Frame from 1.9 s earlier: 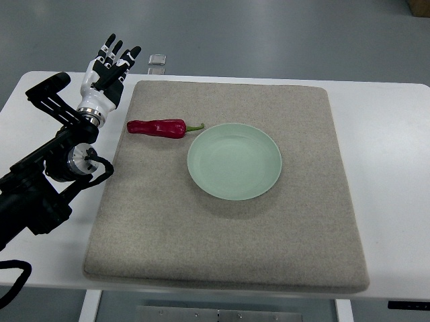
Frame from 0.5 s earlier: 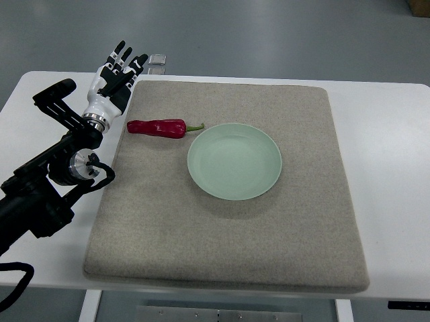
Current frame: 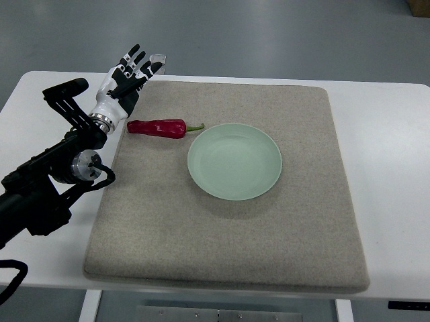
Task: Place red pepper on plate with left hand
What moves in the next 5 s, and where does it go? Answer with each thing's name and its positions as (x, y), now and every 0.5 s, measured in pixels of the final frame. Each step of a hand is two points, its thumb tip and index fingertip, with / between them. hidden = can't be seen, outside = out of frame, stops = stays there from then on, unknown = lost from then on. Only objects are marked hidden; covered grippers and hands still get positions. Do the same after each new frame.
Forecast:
black and white robot hand: (161, 64)/(138, 45) (178, 80)/(157, 44) (180, 116)/(172, 63) (173, 128)/(176, 71) (167, 135)/(178, 81) (165, 140)/(180, 88) (168, 140)/(183, 96) (170, 140)/(184, 99) (170, 139)/(184, 103) (172, 142)/(186, 108) (173, 141)/(186, 113)

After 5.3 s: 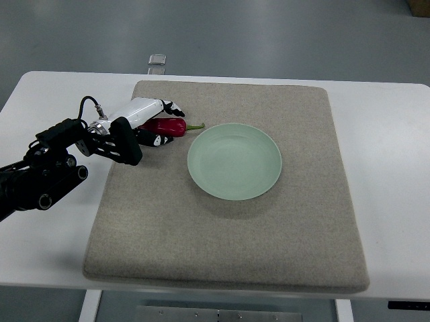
red pepper: (163, 127) (163, 126) (163, 125) (165, 124) (172, 116) (208, 134) (235, 149) (232, 152) (231, 153) (229, 154) (228, 169)
black and white robot hand: (173, 139)/(184, 115) (172, 138)/(183, 116) (172, 136)/(182, 117) (175, 135)/(184, 117) (181, 127)/(190, 107) (215, 146)/(227, 127) (240, 162)/(255, 143) (238, 166)/(253, 146) (237, 167)/(251, 147) (235, 167)/(249, 146) (230, 160)/(245, 111)

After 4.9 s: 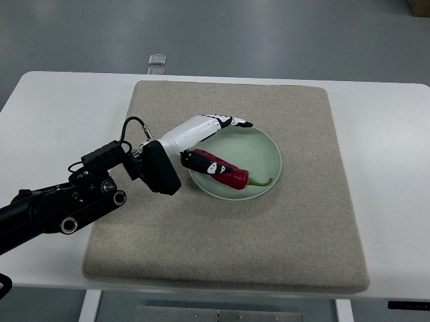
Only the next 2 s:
black and white robot hand: (232, 170)/(252, 125) (225, 129)/(225, 70) (168, 64)/(139, 27) (131, 50)/(102, 33) (121, 45)/(93, 38)

